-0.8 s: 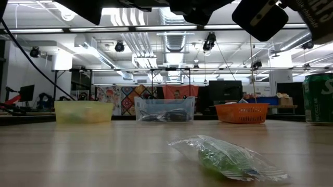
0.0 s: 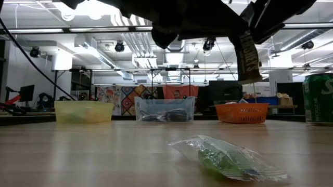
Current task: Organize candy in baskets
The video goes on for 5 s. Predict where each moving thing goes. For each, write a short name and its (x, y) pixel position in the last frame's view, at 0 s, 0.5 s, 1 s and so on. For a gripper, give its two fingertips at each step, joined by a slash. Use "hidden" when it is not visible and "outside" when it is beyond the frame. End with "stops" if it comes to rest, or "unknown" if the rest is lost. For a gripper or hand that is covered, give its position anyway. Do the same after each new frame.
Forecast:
brown Hershey's chocolate bar: (246, 54) (243, 48) (208, 44) (181, 62) (174, 100) (174, 114) (174, 114) hidden hidden (174, 114) (174, 114)
green candy in clear wrapper: (226, 159) (226, 159) (226, 159) (226, 159) (226, 159) (226, 159) (226, 159) (226, 157) (219, 152) (162, 114) (109, 90)
robot's left gripper: (239, 29)/(239, 29) (243, 16)/(243, 16) (205, 13)/(208, 8) (143, 23)/(140, 21) (139, 47)/(132, 43) (159, 42)/(140, 31) (196, 95)/(175, 96) (208, 133)/(189, 138) (203, 150)/(192, 154) (151, 111)/(150, 111) (105, 82)/(105, 82)
robot's right gripper: (259, 33)/(247, 44) (245, 35)/(238, 41) (216, 30)/(216, 30) (171, 57)/(171, 57) (169, 82)/(172, 84) (180, 49)/(180, 57) (207, 1)/(201, 21) outside/(232, 3) outside/(235, 1) outside/(235, 4) (252, 7)/(239, 28)

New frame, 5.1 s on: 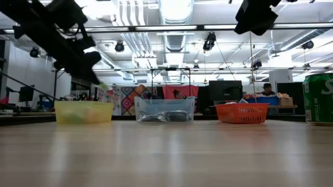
robot's left gripper: (99, 83)/(99, 83) (82, 90)/(84, 91) (92, 78)/(94, 77) (53, 24)/(48, 20) (46, 43)/(42, 40) (50, 37)/(46, 33) (74, 32)/(74, 32) (74, 38)/(74, 38) (76, 42)/(76, 42) stops
robot's right gripper: (250, 11)/(238, 31) (253, 23)/(238, 38) (246, 35)/(232, 45) (255, 35)/(245, 44) (262, 37)/(254, 46) (268, 34)/(259, 42) (269, 35)/(260, 43) (268, 40)/(259, 46) (264, 53)/(258, 57) stops

